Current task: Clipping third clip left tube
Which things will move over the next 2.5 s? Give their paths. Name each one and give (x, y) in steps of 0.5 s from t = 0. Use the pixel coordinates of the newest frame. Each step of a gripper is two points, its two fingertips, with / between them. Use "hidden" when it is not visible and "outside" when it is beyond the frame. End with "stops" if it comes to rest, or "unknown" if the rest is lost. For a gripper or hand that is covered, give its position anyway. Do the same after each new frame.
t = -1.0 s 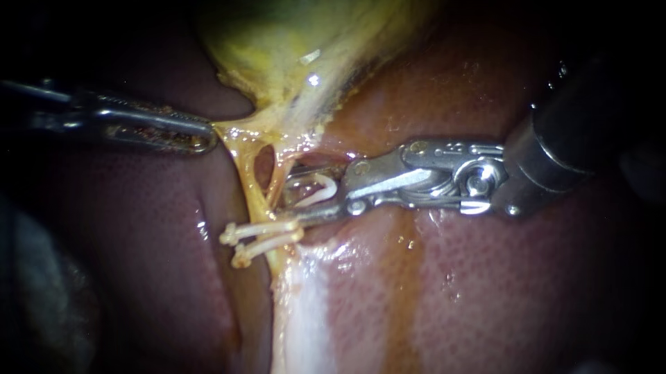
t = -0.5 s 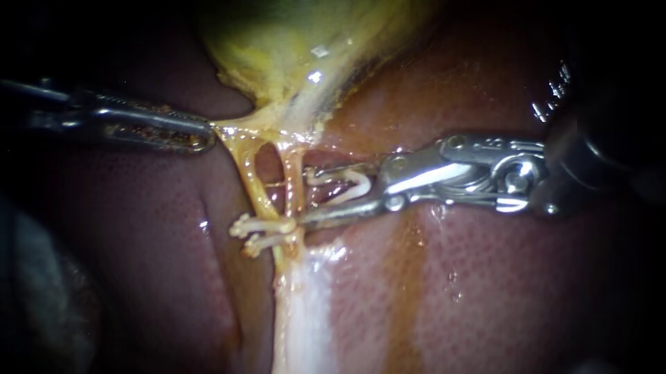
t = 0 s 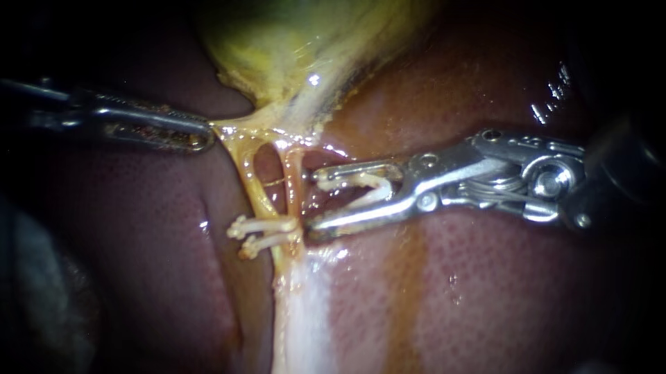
white surgical clip: (357, 192) (314, 198) (301, 196) (277, 198) (243, 182) (231, 168)
right gripper: (311, 175)/(309, 230) (274, 180)/(262, 231) (265, 178)/(250, 226) (242, 180)/(231, 225) (208, 167)/(197, 208) (193, 151)/(180, 192)

